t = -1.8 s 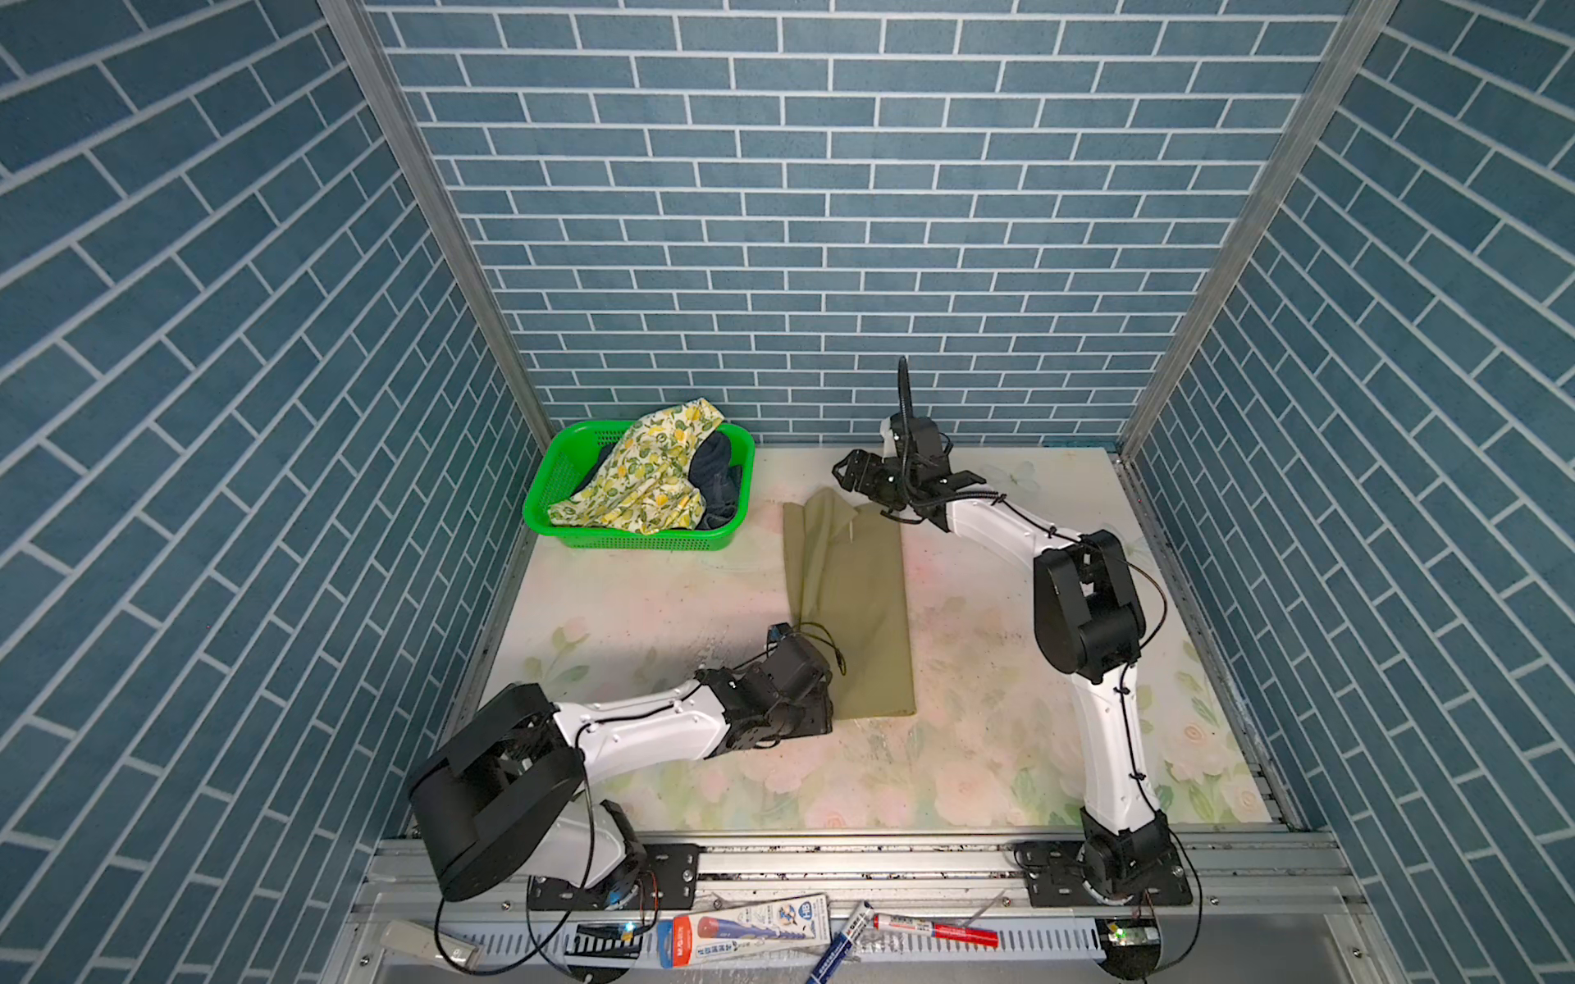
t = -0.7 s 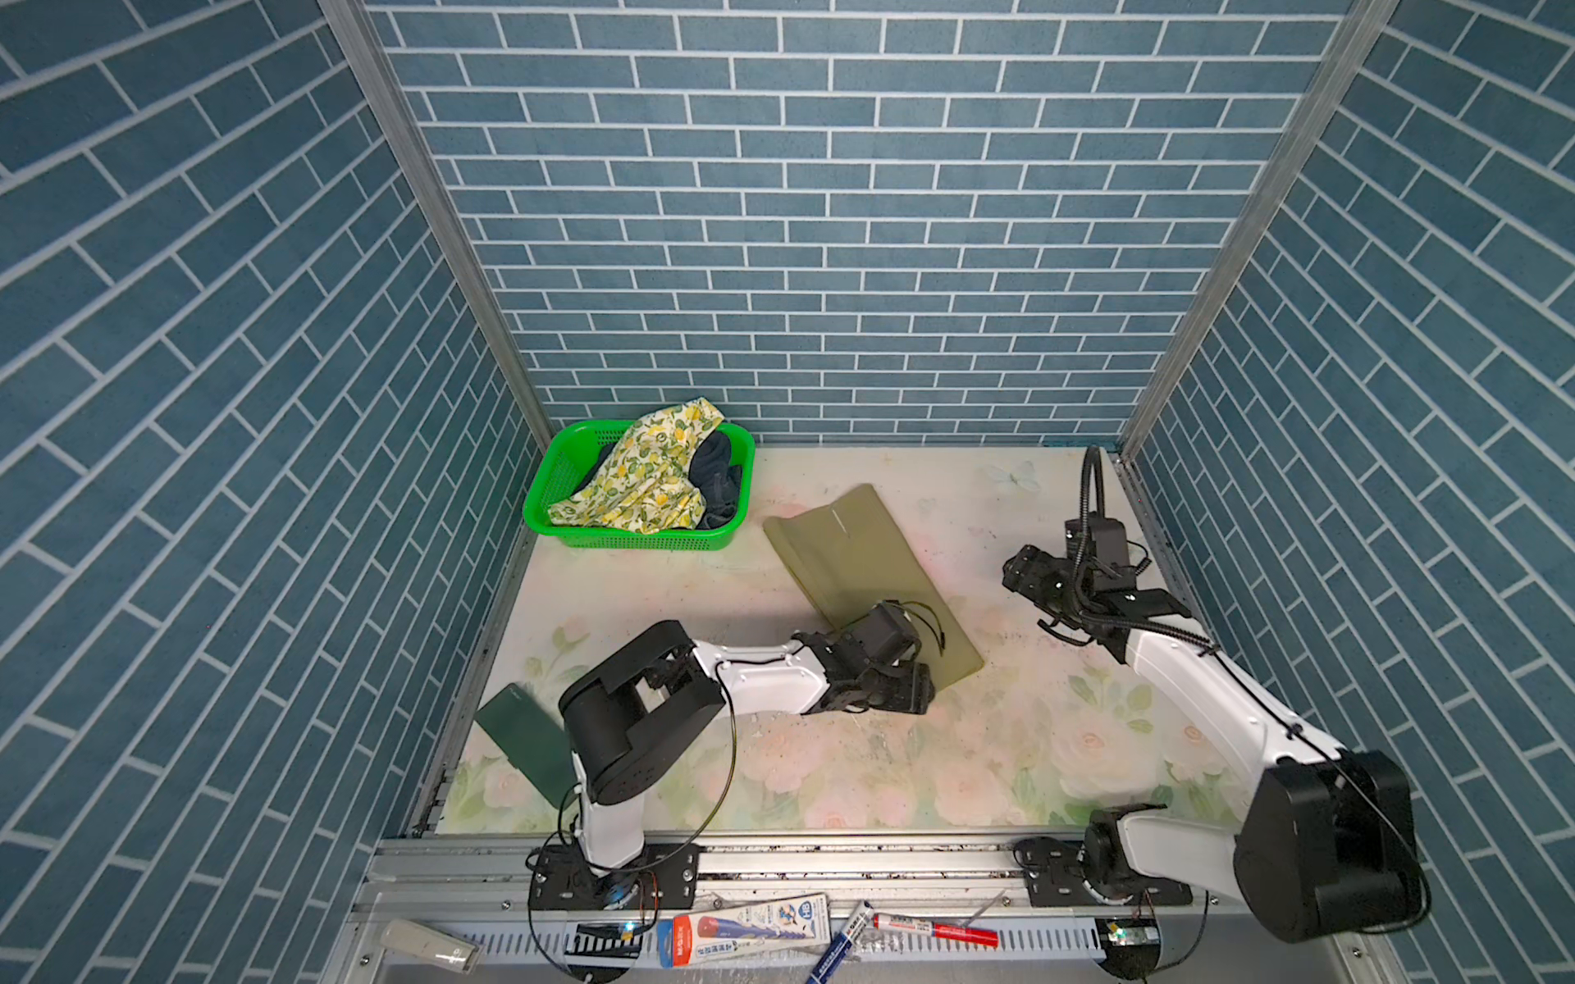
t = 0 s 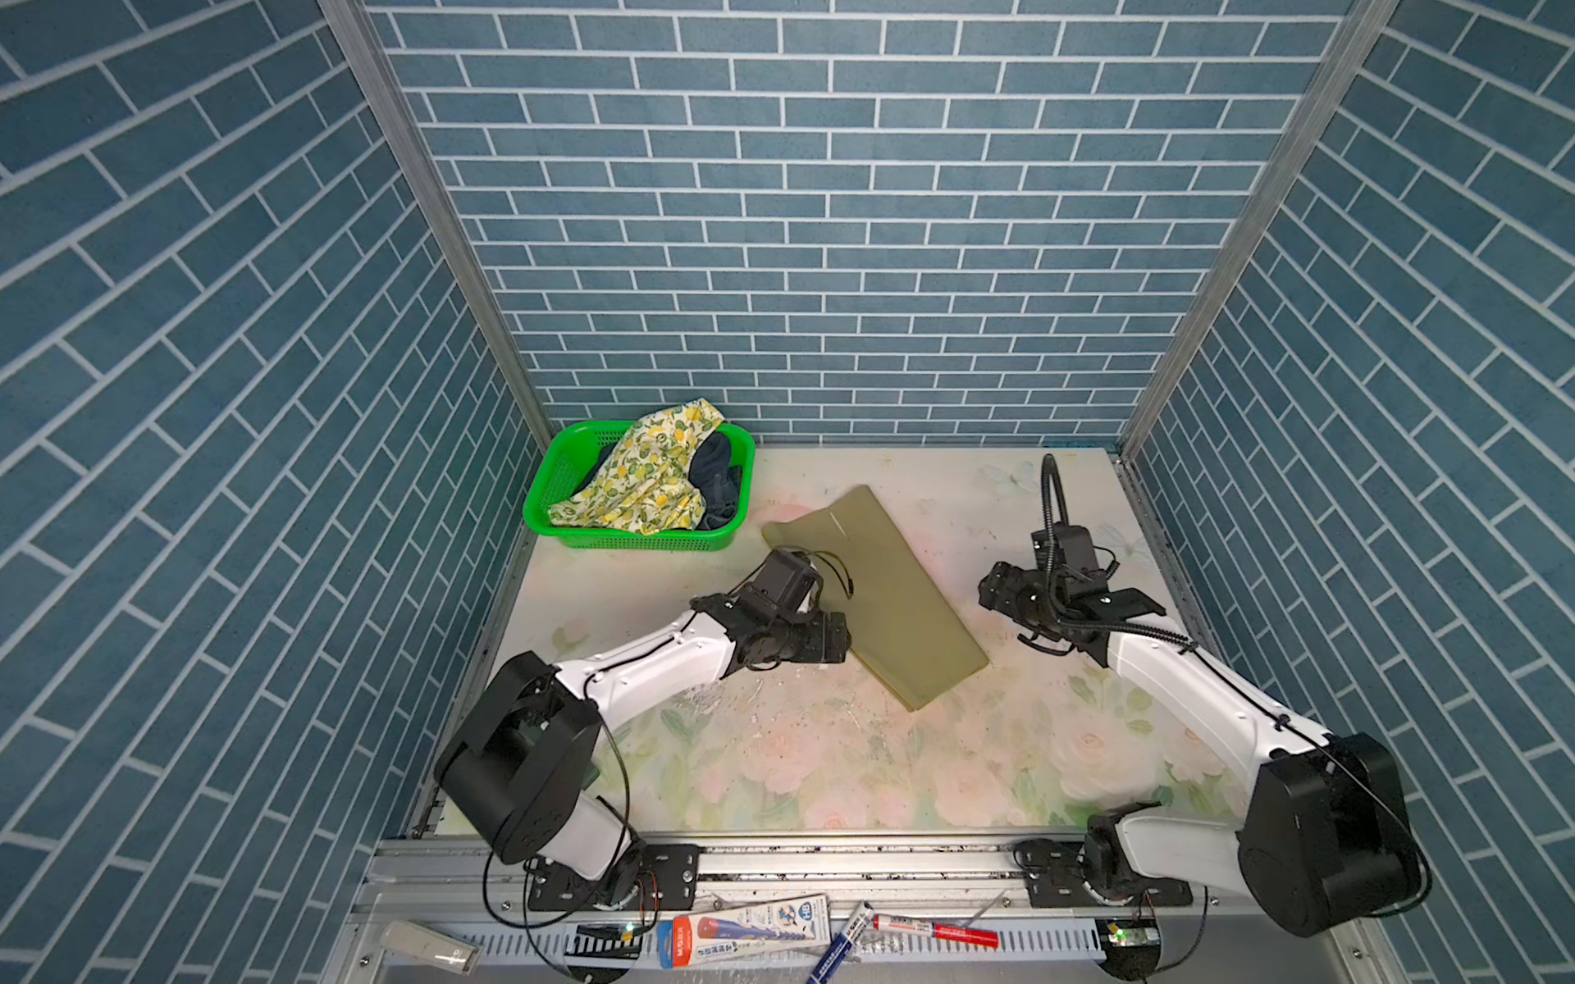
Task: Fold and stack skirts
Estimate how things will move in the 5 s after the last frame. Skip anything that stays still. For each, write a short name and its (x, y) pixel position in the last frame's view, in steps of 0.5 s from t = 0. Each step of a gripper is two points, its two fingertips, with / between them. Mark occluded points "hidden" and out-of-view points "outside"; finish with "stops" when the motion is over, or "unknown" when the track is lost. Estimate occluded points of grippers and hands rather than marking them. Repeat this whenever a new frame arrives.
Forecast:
olive green skirt: (879, 595) (879, 595) (879, 595) (903, 594) (922, 588) (921, 586) (912, 595) (903, 605) stops
robot's left gripper: (799, 641)/(850, 641) (782, 604)/(834, 607) (777, 600)/(829, 603) (761, 585)/(812, 584) (769, 577)/(819, 577) (786, 576)/(816, 574) (788, 602)/(789, 602) (763, 667)/(806, 663) (771, 647)/(808, 639) (788, 658)/(816, 650) (807, 646)/(809, 646)
robot's right gripper: (981, 585)/(1023, 606) (970, 648)/(1011, 669) (959, 648)/(979, 661) (1016, 627)/(1018, 628) (1017, 571)/(1054, 595) (1013, 600)/(1049, 625) (1011, 611)/(1048, 636) (1011, 624)/(1048, 650) (1016, 629)/(1047, 652) (1021, 627)/(1039, 641) (1027, 635)/(1028, 635)

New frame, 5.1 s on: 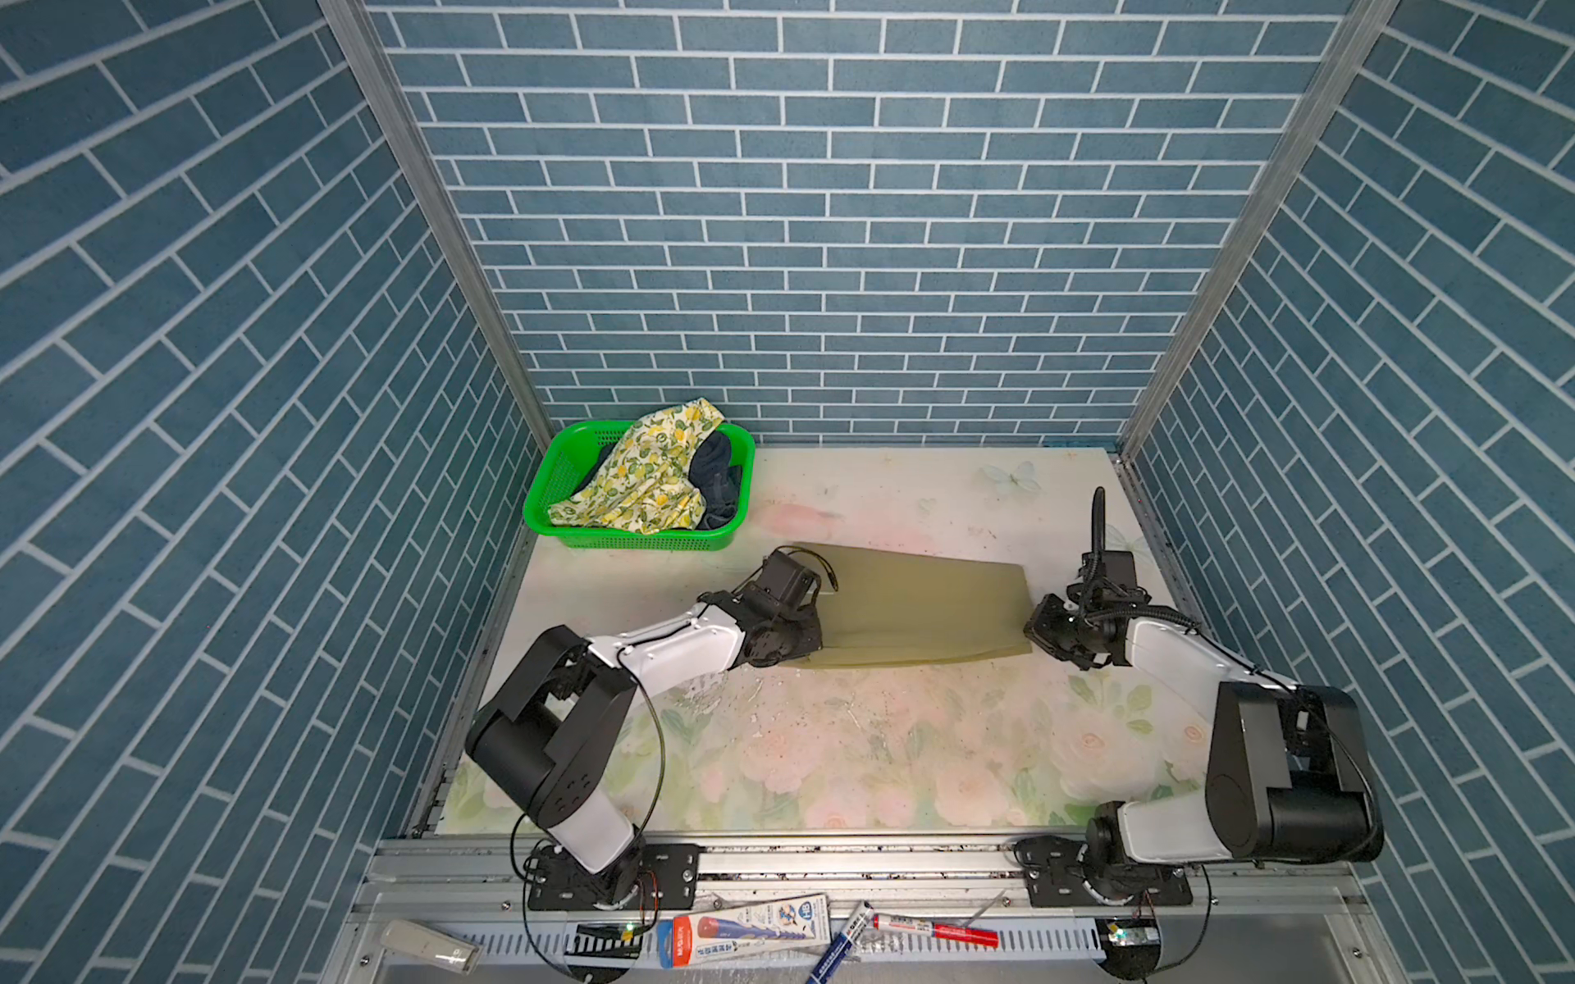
robot's left gripper: (807, 638)/(808, 638) (785, 613)/(786, 612) (755, 650)/(792, 639) (758, 610)/(805, 606) (771, 605)/(803, 606) (782, 600)/(798, 601) (790, 601)/(796, 601) (809, 604)/(809, 604) (820, 606)/(821, 606) stops
robot's right gripper: (1028, 632)/(1028, 632) (1029, 615)/(1030, 615) (1018, 635)/(1041, 652) (1022, 613)/(1050, 636) (1017, 605)/(1037, 622) (1009, 600)/(1023, 611) (1013, 609)/(1014, 610) (1028, 591)/(1028, 591) (971, 563)/(972, 563) (872, 564)/(879, 566) (884, 513)/(916, 525)

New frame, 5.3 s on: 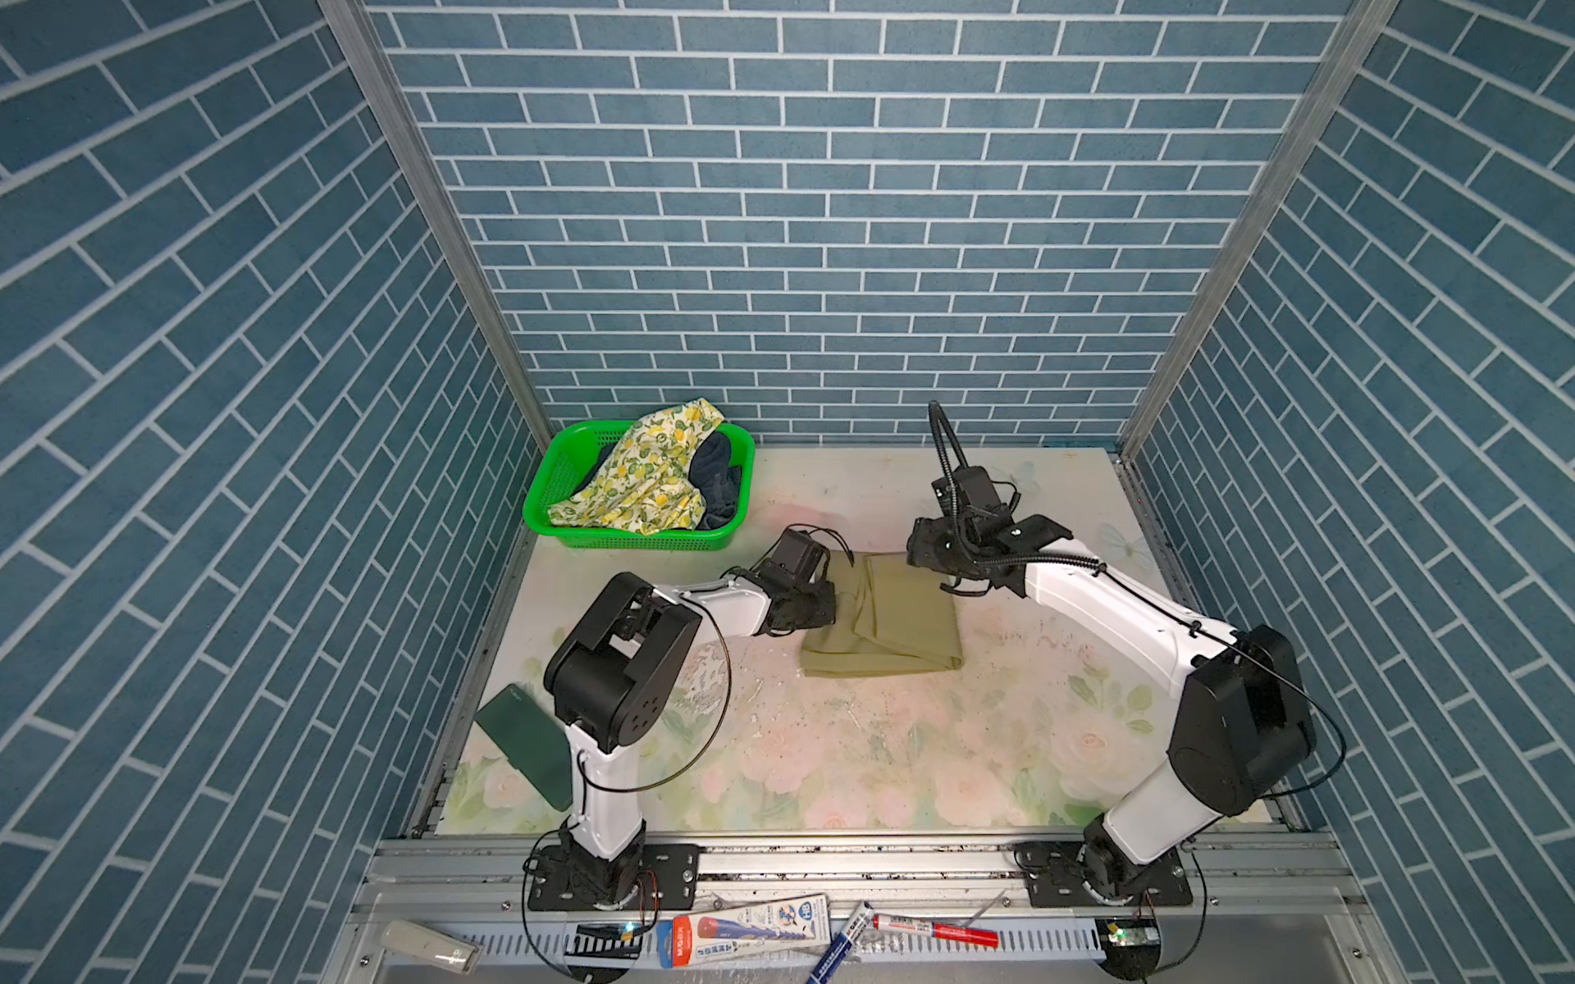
robot's left gripper: (827, 612)/(827, 612) (792, 618)/(823, 617) (858, 604)/(884, 605) (879, 625)/(898, 623) (900, 614)/(901, 614) (906, 591)/(906, 591) (869, 606)/(869, 606) (860, 612)/(866, 611) (849, 613)/(861, 612) (854, 612)/(869, 609) (858, 609)/(880, 605)
robot's right gripper: (910, 543)/(944, 551) (932, 565)/(968, 571) (961, 576)/(994, 586) (967, 582)/(1000, 593) (968, 582)/(1000, 593) (973, 586)/(1005, 596) (974, 586)/(1007, 596) (973, 586)/(1006, 596) (957, 592)/(991, 598) (953, 587)/(986, 594) (942, 589)/(975, 594)

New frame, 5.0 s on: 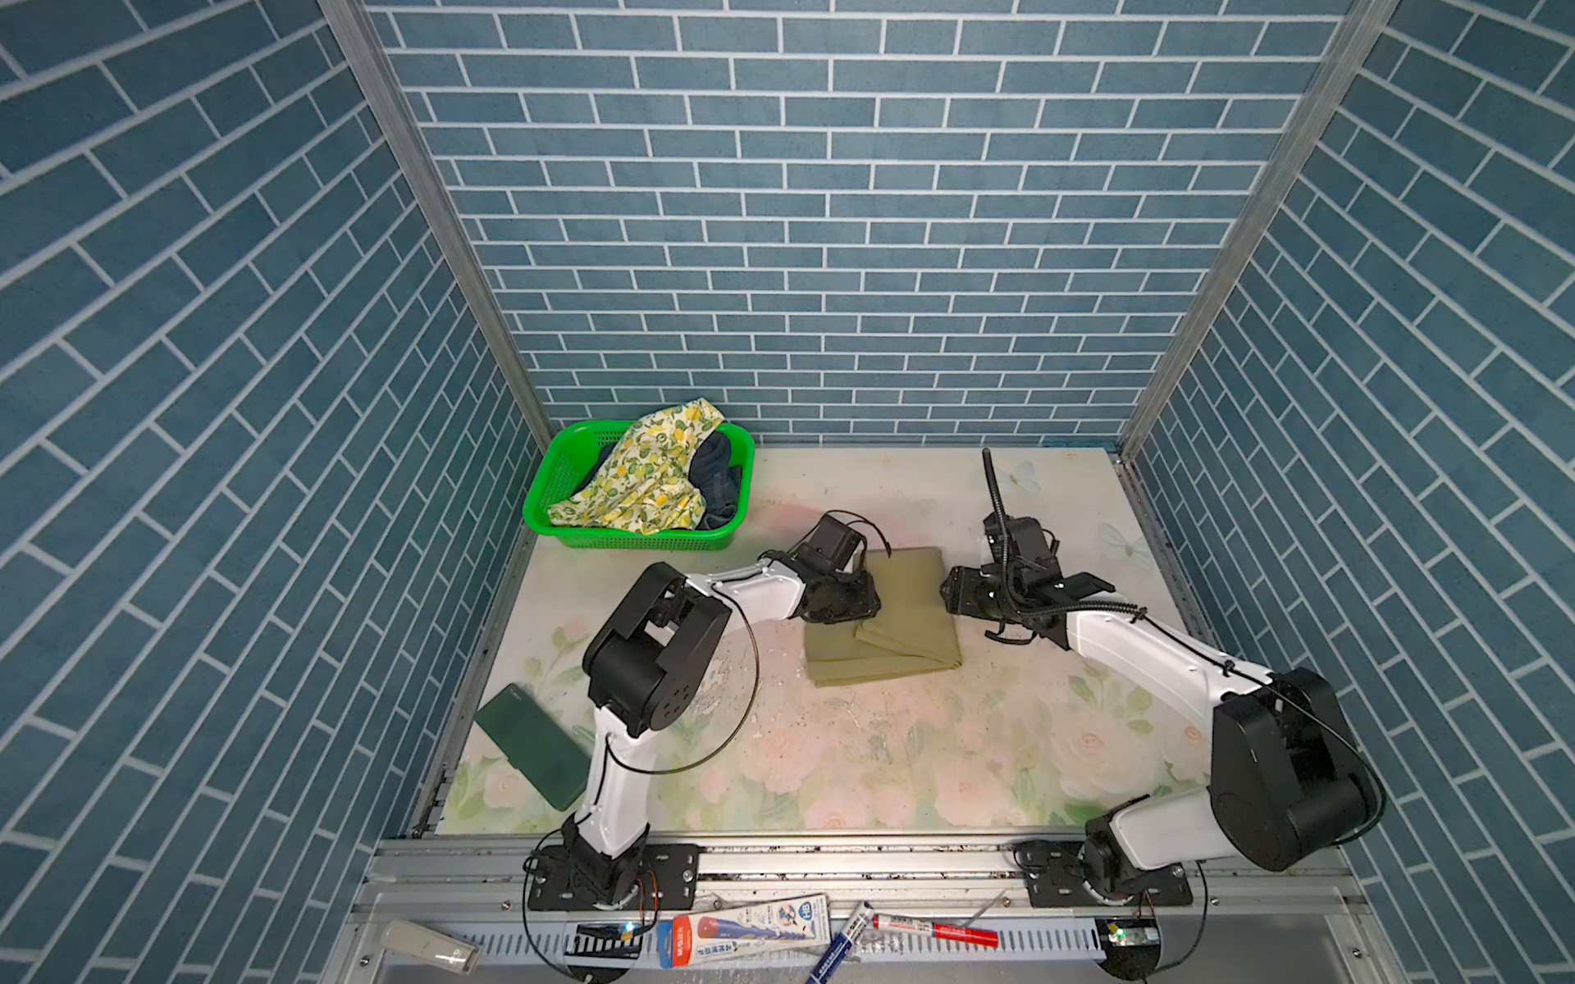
robot's left gripper: (858, 609)/(880, 605) (874, 605)/(875, 605) (893, 583)/(893, 583) (900, 552)/(900, 552) (850, 614)/(851, 614) (870, 589)/(870, 589) (883, 588)/(884, 588) (894, 587)/(895, 587) (879, 621)/(896, 612) (842, 617)/(872, 601) (790, 611)/(814, 599)
robot's right gripper: (942, 589)/(975, 594) (945, 585)/(978, 590) (963, 576)/(996, 582) (975, 574)/(1009, 580) (976, 578)/(1011, 585) (955, 578)/(994, 583) (905, 581)/(943, 577) (898, 592)/(932, 586) (907, 603)/(940, 600) (902, 590)/(938, 588) (869, 606)/(909, 597)

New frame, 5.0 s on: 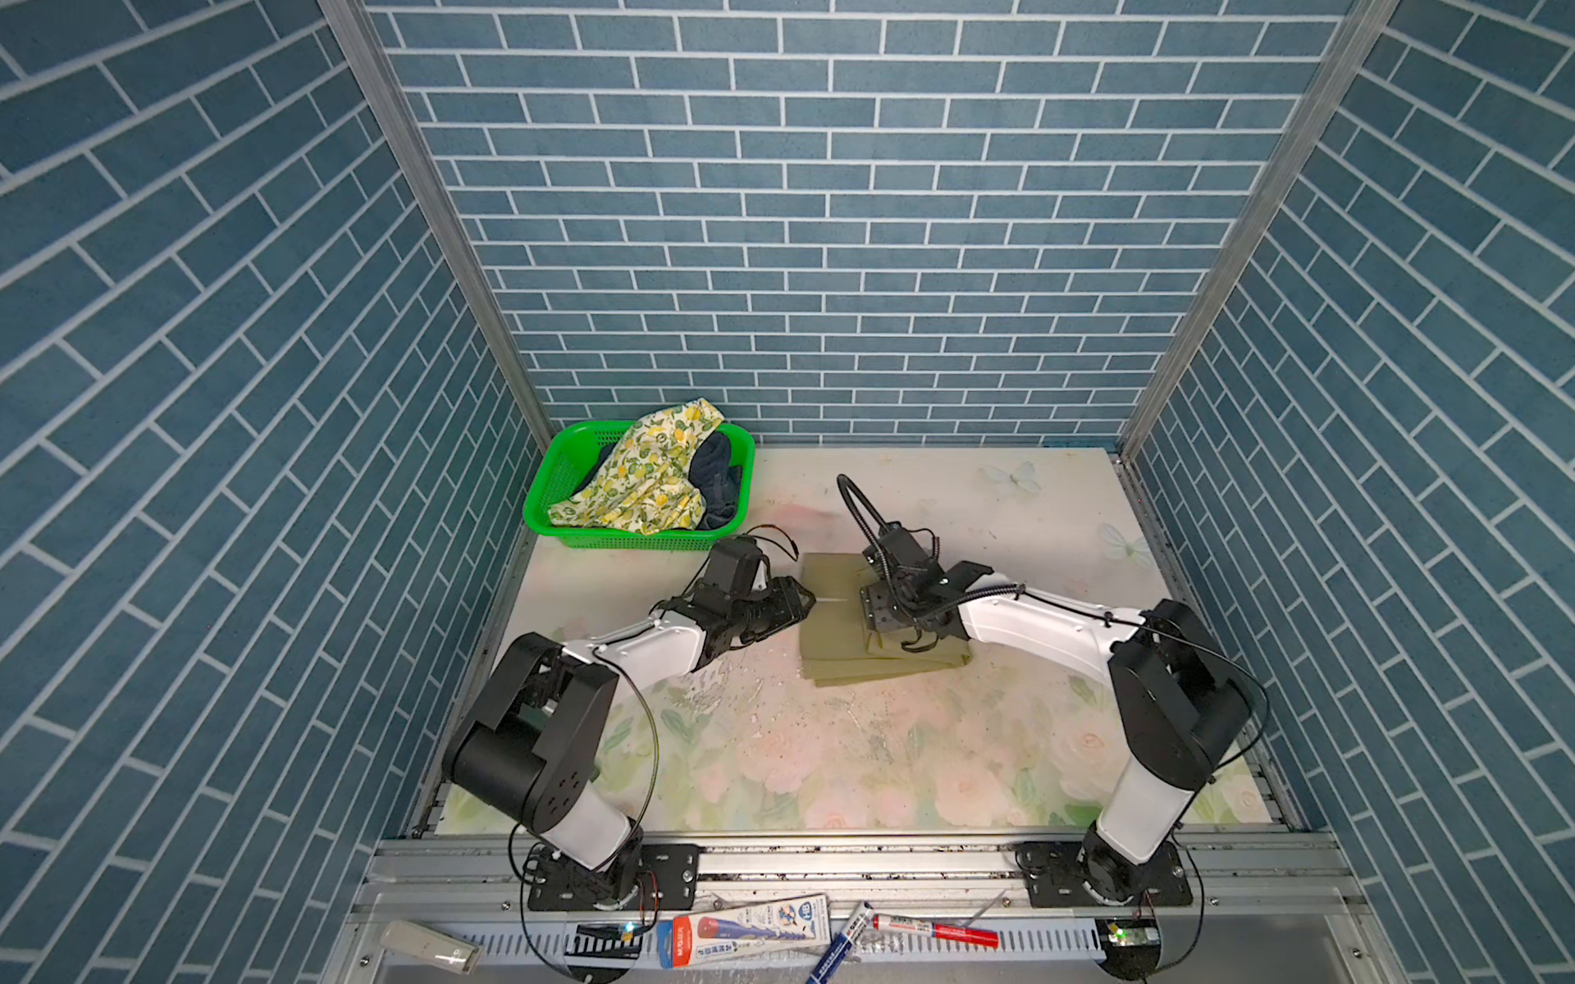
robot's right gripper: (869, 606)/(909, 597) (868, 624)/(901, 614) (882, 620)/(883, 619) (871, 585)/(872, 585) (849, 584)/(849, 584) (829, 606)/(829, 606) (816, 624)/(842, 623) (879, 560)/(912, 565) (927, 561)/(960, 571) (919, 573)/(951, 582) (911, 583)/(940, 591)

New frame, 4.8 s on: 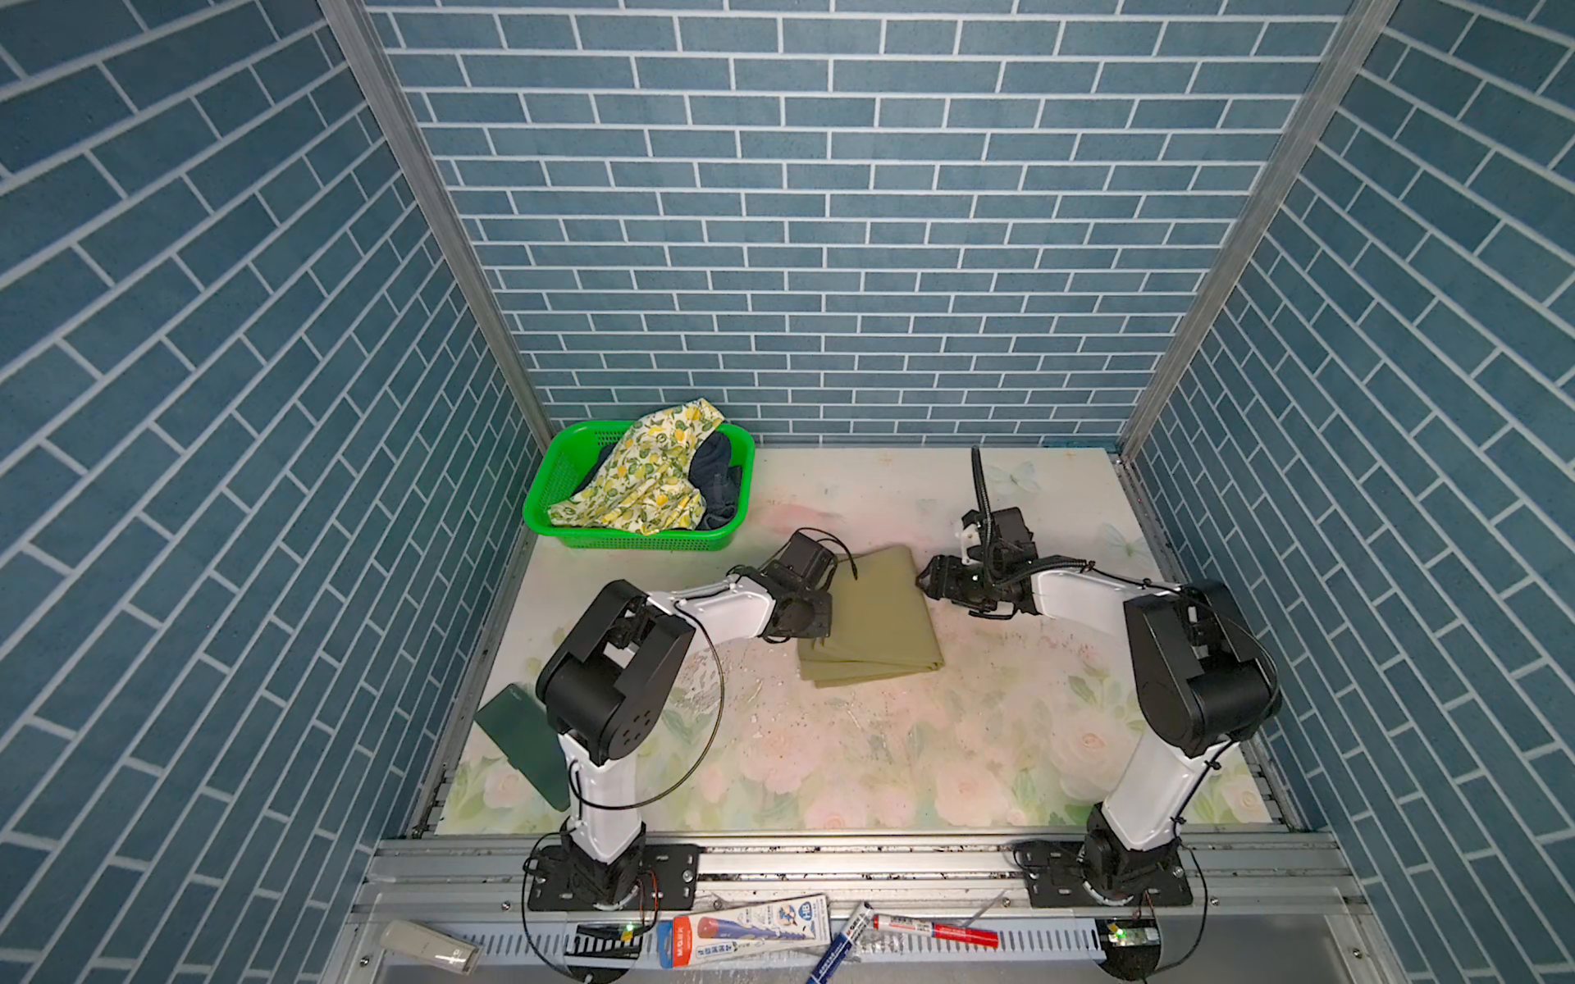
olive green skirt: (866, 617) (868, 617) (872, 611) (913, 570) (1025, 503) (1052, 490) stops
lemon-print skirt: (642, 475) (642, 475) (642, 475) (642, 475) (642, 475) (642, 475) (642, 475) (642, 475) (642, 475) (688, 488) (733, 501)
robot's left gripper: (812, 620)/(812, 620) (814, 617)/(814, 617) (820, 612)/(820, 612) (799, 557)/(832, 550) (797, 570)/(829, 560) (797, 571)/(828, 562) (768, 555)/(816, 539) (706, 468)/(763, 457) (663, 489)/(707, 496) (677, 444)/(678, 444) (653, 327)/(654, 327)
robot's right gripper: (917, 581)/(947, 589) (899, 576)/(925, 583) (889, 575)/(889, 575) (948, 529)/(949, 530) (1094, 498)/(1095, 500) (1111, 496)/(1111, 498) (1093, 490)/(1102, 530) (1078, 525)/(1104, 569) (965, 513)/(999, 530) (987, 487)/(1013, 498) (993, 490)/(1021, 501)

